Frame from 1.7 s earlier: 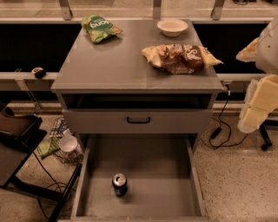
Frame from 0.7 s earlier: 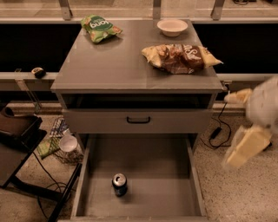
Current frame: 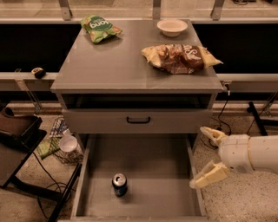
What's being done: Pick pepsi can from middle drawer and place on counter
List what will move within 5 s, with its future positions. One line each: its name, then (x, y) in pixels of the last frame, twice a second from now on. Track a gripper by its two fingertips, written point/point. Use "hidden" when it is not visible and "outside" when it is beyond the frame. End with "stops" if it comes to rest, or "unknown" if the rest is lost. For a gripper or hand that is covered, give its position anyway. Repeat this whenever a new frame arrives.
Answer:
blue pepsi can: (120, 185) (120, 185) (120, 185) (120, 185) (120, 185) (120, 185) (120, 185) (120, 185) (121, 185) (124, 184) (126, 184)
robot gripper: (201, 129)/(191, 185) (196, 130)/(186, 184) (191, 131)/(181, 183) (174, 145)/(165, 194) (159, 154)/(151, 198) (146, 158)/(138, 200) (135, 160)/(126, 203) (126, 164)/(118, 203) (122, 167)/(116, 199) (122, 169)/(117, 195) (122, 171)/(118, 191)

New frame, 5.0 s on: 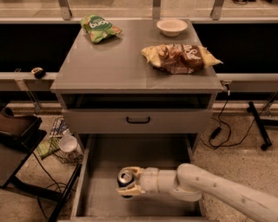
blue pepsi can: (126, 184) (143, 171) (146, 138) (135, 97) (120, 64) (112, 42) (113, 42) (110, 58) (109, 59) (109, 59) (110, 58)
robot gripper: (122, 171)/(118, 191) (137, 156)/(132, 179) (141, 120)/(132, 144) (132, 78)/(121, 101) (118, 45)/(104, 65) (111, 25)/(95, 42) (112, 26)/(96, 40) (109, 44)/(96, 56) (107, 46)/(95, 58) (108, 46)/(95, 58) (109, 48)/(96, 61)

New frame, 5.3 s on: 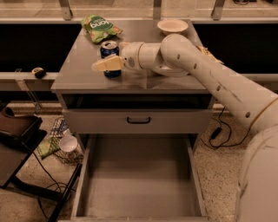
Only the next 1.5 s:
robot gripper: (116, 42)/(92, 67) (116, 36)/(91, 61) (111, 18)/(87, 42) outside

